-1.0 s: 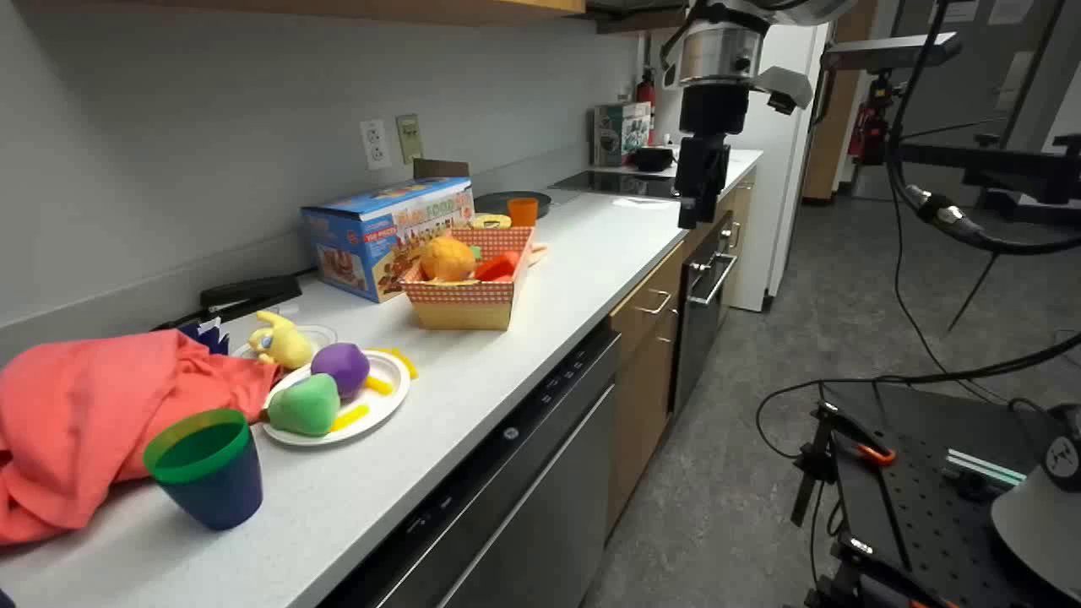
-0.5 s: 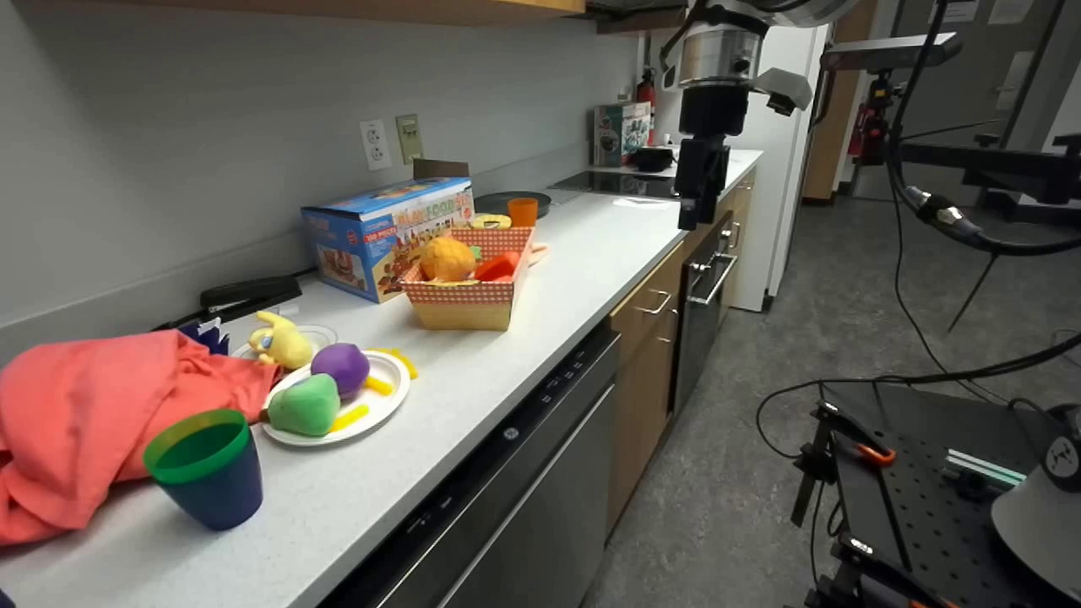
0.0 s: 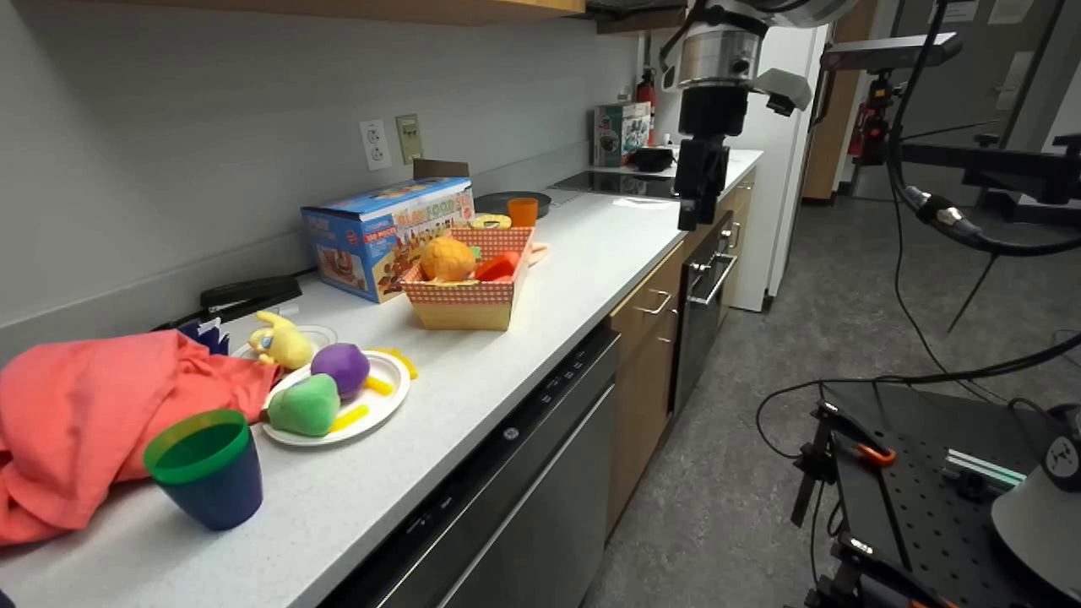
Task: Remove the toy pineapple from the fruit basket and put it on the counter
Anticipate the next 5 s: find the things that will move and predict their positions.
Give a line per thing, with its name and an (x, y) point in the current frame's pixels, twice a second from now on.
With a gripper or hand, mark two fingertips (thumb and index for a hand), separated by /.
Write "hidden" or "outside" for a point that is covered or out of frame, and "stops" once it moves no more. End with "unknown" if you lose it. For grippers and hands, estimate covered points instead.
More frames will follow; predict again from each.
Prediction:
orange plush toy pineapple: (449, 260) (449, 260) (449, 260) (449, 260) (449, 260) (449, 260) (449, 261) (449, 261) (449, 262) (450, 262) (458, 227)
human hand: outside outside outside outside outside (1034, 137)/(1000, 142) (1016, 167)/(979, 173) (997, 200)/(957, 206) (978, 233)/(934, 240) (997, 198)/(959, 221) outside
gripper: (704, 222)/(687, 229) (681, 234)/(664, 246) (677, 236)/(660, 248) (657, 227)/(638, 239) (602, 213)/(580, 226) (538, 210)/(509, 221) (499, 234)/(465, 243) (480, 234)/(446, 244) (476, 251)/(443, 260) (465, 283)/(446, 289) (458, 244)/(457, 244)

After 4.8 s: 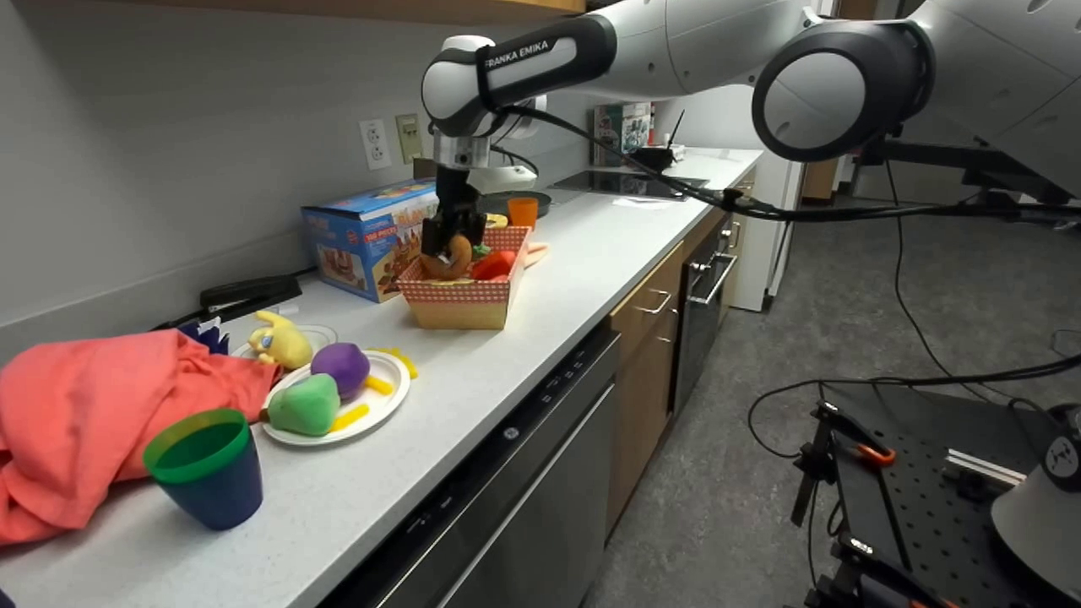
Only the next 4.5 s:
orange plush toy pineapple: (449, 257) (470, 182) (519, 164) (569, 150) (591, 164) (588, 198) (590, 220) (595, 233) (603, 233) (608, 233)
gripper: (459, 267)/(450, 270) (471, 201)/(471, 201) (527, 158)/(527, 158) (580, 146)/(580, 146) (591, 176)/(591, 176) (584, 211)/(584, 211) (592, 233)/(588, 234) (607, 235)/(586, 240) (616, 206)/(587, 212) (626, 170)/(595, 175)

